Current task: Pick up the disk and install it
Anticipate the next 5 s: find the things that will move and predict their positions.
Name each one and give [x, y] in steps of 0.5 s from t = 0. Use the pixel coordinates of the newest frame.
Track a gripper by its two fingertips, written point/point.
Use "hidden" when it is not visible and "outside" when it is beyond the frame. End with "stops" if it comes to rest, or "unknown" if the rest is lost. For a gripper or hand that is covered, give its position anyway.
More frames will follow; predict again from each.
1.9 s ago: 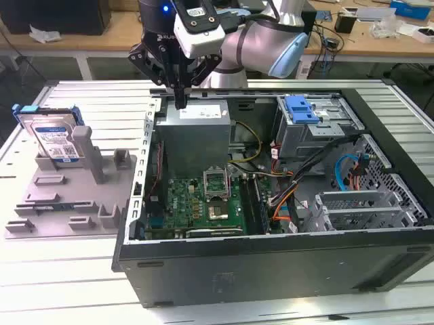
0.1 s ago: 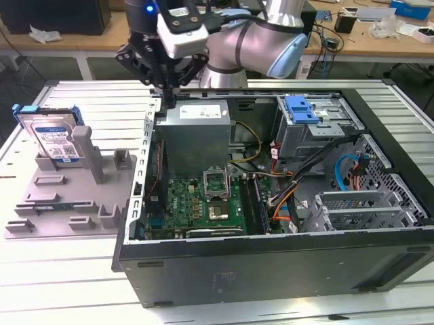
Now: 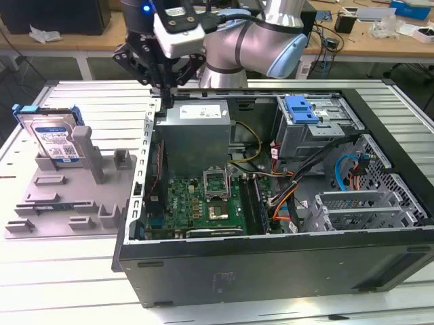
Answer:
gripper: [169, 106]/[168, 106] [154, 103]/[154, 103] [143, 101]/[143, 101] [130, 99]/[130, 99] [115, 98]/[115, 98] [101, 97]/[101, 97] [86, 96]/[86, 96] [69, 94]/[68, 94] [59, 94]/[59, 94] stops

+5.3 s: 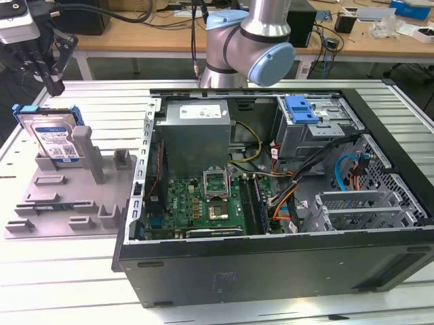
gripper: [60, 94]/[59, 94] [59, 94]/[59, 94] [59, 94]/[58, 94] [59, 93]/[57, 93] [65, 91]/[49, 94] [66, 90]/[47, 94] [68, 88]/[43, 95] [67, 88]/[43, 96] stops

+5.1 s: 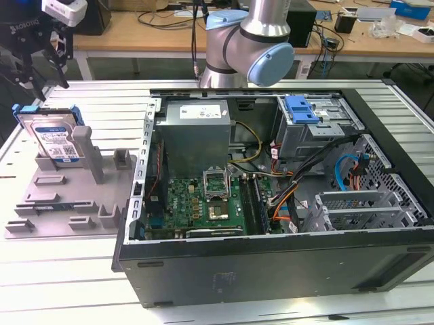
gripper: [64, 88]/[43, 99] [62, 88]/[44, 100] [62, 88]/[44, 100] [61, 88]/[44, 101] [59, 88]/[45, 101] [56, 89]/[42, 101] [52, 88]/[38, 101] [50, 87]/[37, 99] [50, 85]/[38, 98] [47, 85]/[36, 97] [38, 86]/[27, 99]

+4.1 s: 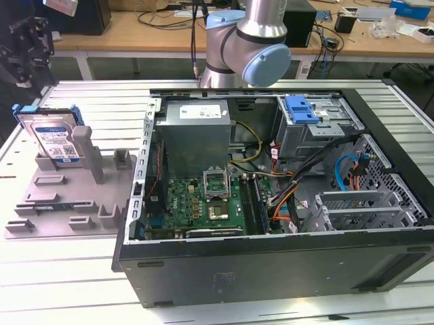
gripper: [50, 85]/[38, 98] [45, 85]/[34, 98] [37, 87]/[26, 99] [35, 89]/[27, 102] [34, 90]/[27, 102] [34, 91]/[27, 103] [33, 93]/[25, 105] [32, 95]/[25, 107] [34, 96]/[25, 108] [36, 98]/[27, 110] [37, 100]/[29, 112]

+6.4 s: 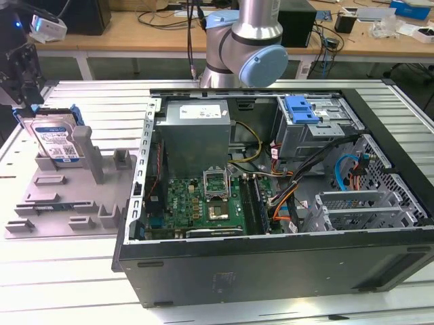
gripper: [39, 105]/[31, 118] [40, 106]/[32, 119] [40, 107]/[32, 119] [40, 107]/[32, 120] [40, 108]/[32, 120] [41, 108]/[33, 121] [40, 109]/[33, 121] [41, 110]/[33, 122] [41, 111]/[33, 124] stops

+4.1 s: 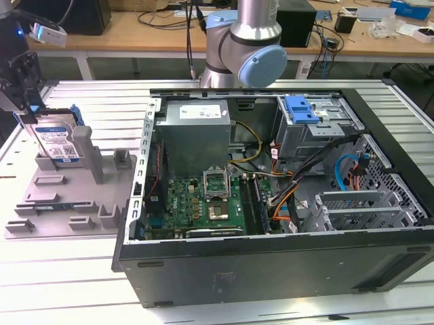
gripper: [41, 112]/[33, 124] [41, 114]/[34, 126] [43, 115]/[35, 127] [43, 115]/[36, 127] [43, 116]/[36, 129] [44, 117]/[36, 129] [44, 118]/[36, 130] stops

